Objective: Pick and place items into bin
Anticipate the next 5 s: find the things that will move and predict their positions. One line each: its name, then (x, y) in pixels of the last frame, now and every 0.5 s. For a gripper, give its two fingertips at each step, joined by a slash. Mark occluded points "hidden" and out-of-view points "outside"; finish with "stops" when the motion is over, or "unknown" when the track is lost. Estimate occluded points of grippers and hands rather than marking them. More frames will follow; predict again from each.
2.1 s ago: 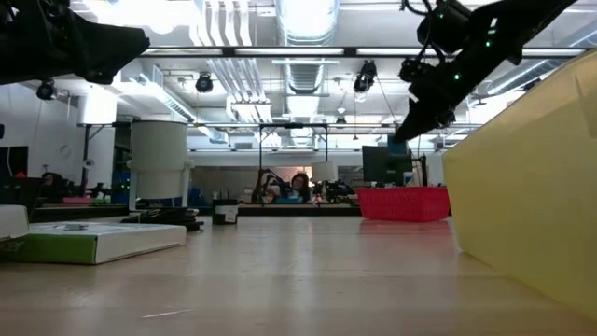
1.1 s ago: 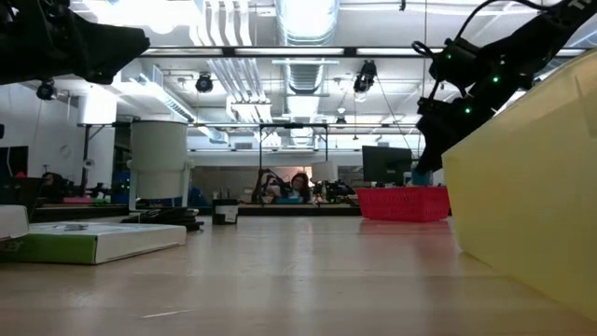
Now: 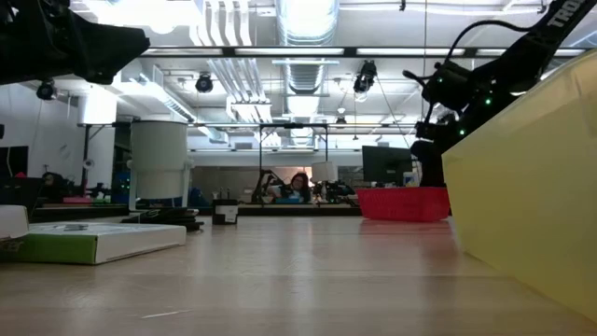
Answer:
robot's left gripper: (149, 47)/(143, 42) (149, 47)/(143, 42) (149, 47)/(143, 42) (149, 47)/(143, 42) (149, 48)/(143, 43) (149, 47)/(143, 42) (149, 48)/(143, 43) (151, 45)/(146, 39) (158, 43)/(152, 37) (177, 9)/outside (222, 55)/(225, 51)
robot's right gripper: (420, 195)/(428, 195) (418, 202)/(426, 202) (416, 200)/(426, 199) (395, 168)/(403, 169) (380, 144)/(382, 149) (410, 114)/(409, 121) (428, 62)/(424, 69) (434, 33)/(432, 40) (433, 32)/(431, 38) (432, 35)/(431, 39) (427, 48)/(429, 52)

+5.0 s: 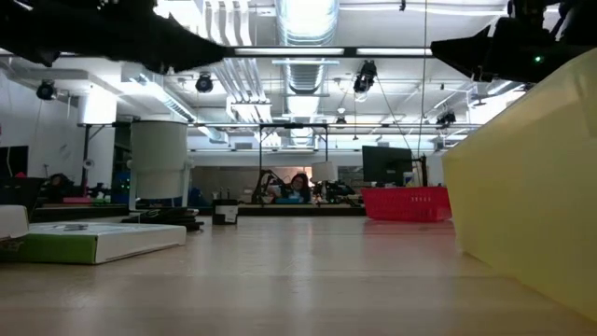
small black box with white label: (225, 212) (225, 212) (225, 212) (225, 212) (225, 212) (225, 212) (225, 212) (225, 212) (223, 212) (231, 203) (261, 160)
robot's left gripper: (222, 55)/(225, 51) (242, 94)/(252, 91) (244, 111)/(255, 109) (229, 138)/(244, 138) (219, 166)/(234, 171) (213, 190)/(230, 202) (218, 194)/(236, 204) (218, 200)/(234, 208) (221, 201)/(231, 207) (228, 201)/(233, 205) (271, 137)/(277, 134)
robot's right gripper: (427, 48)/(429, 52) (426, 52)/(428, 54) (426, 53)/(428, 53) (426, 53)/(428, 53) (426, 53)/(428, 53) (426, 54)/(428, 54) (426, 54)/(428, 54) (426, 54)/(428, 54) (426, 54)/(428, 55) (425, 56)/(427, 57) (423, 67)/(424, 64)

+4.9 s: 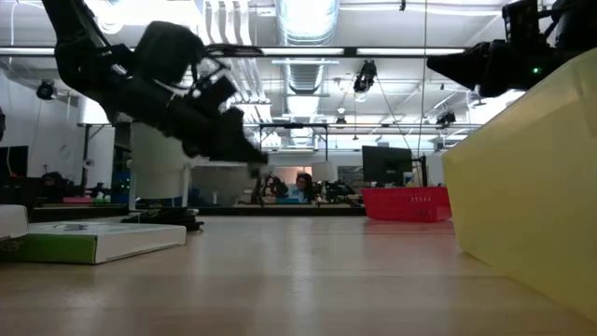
small black box with white label: (258, 166) (270, 137) (282, 107) (294, 77) (291, 52) (288, 27) (286, 10) (286, 7) (286, 7) (287, 7) (290, 12)
robot's left gripper: (261, 155)/(267, 154) (283, 88)/(287, 80) (290, 72)/(293, 64) (290, 72)/(293, 64) (286, 48)/(289, 39) (280, 23)/(283, 13) (282, 6)/outside (282, 4)/outside (284, 4)/outside (284, 5)/outside (284, 13)/outside
robot's right gripper: (423, 64)/(425, 62) (426, 60)/(419, 50) (353, 77)/(349, 61) (315, 76)/(314, 60) (311, 59)/(311, 41) (299, 29)/(302, 11) (292, 19)/(295, 0) (288, 10)/outside (286, 10)/outside (287, 8)/outside (288, 13)/(290, 3)

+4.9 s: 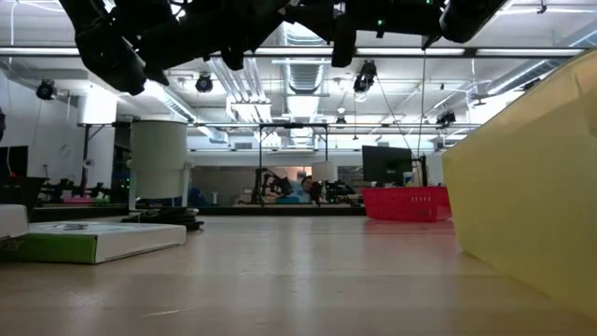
small black box with white label: (288, 8) (296, 24) (313, 62) (344, 104) (372, 139) (386, 169) (388, 176) (392, 181) (395, 191) hidden hidden
robot's left gripper: (284, 11)/outside (281, 31)/(288, 13) (284, 57)/(292, 42) (273, 75)/(282, 63) (267, 77)/(276, 65) (267, 76)/(276, 64) (267, 76)/(276, 64) (267, 76)/(276, 64) (267, 76)/(276, 64) (268, 81)/(277, 69) (265, 119)/(272, 115)
robot's right gripper: (287, 12)/(290, 1) (295, 25)/(299, 16) (311, 62)/(314, 54) (344, 104)/(347, 98) (369, 137)/(373, 134) (388, 167)/(393, 164) (390, 170)/(395, 168) (393, 177)/(398, 176) (394, 180)/(400, 179) (387, 173)/(394, 172) (378, 163)/(385, 162)

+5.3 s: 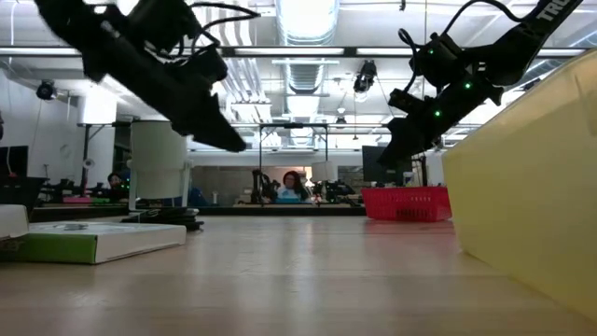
coiled black cable: (163, 220) (163, 220) (163, 220) (163, 220) (163, 221) (163, 221) (170, 210) (181, 192) (176, 166) (106, 117) (39, 100)
robot's left gripper: (239, 145)/(242, 144) (227, 151)/(218, 154) (195, 180)/(176, 187) (191, 201)/(171, 210) (198, 217)/(174, 228) (199, 217)/(179, 227) (201, 221)/(198, 223) (205, 210)/(205, 210) (195, 171)/(194, 171) (103, 133)/(103, 133) (29, 111)/(29, 111)
robot's right gripper: (378, 163)/(385, 162) (378, 163)/(384, 161) (373, 155)/(379, 153) (372, 154)/(378, 151) stops

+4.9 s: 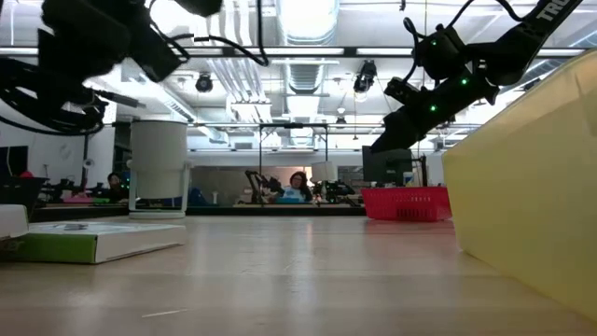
coiled black cable: (46, 97) (13, 114) (3, 133) (0, 133) (0, 144) (0, 152) (0, 152) (8, 149) (47, 133) (205, 55) (273, 26)
robot's left gripper: (44, 113)/(44, 113) outside outside outside outside outside outside outside (59, 143)/(59, 143) (219, 55)/(219, 55) (279, 36)/(279, 36)
robot's right gripper: (370, 150)/(376, 147) (369, 148)/(375, 145) (369, 148)/(375, 145) (369, 149)/(375, 145) (369, 148)/(375, 145) (369, 149)/(375, 146) (369, 149)/(375, 146) (369, 149)/(375, 146) (359, 139)/(362, 138) (361, 95)/(350, 95) (367, 41)/(351, 34)

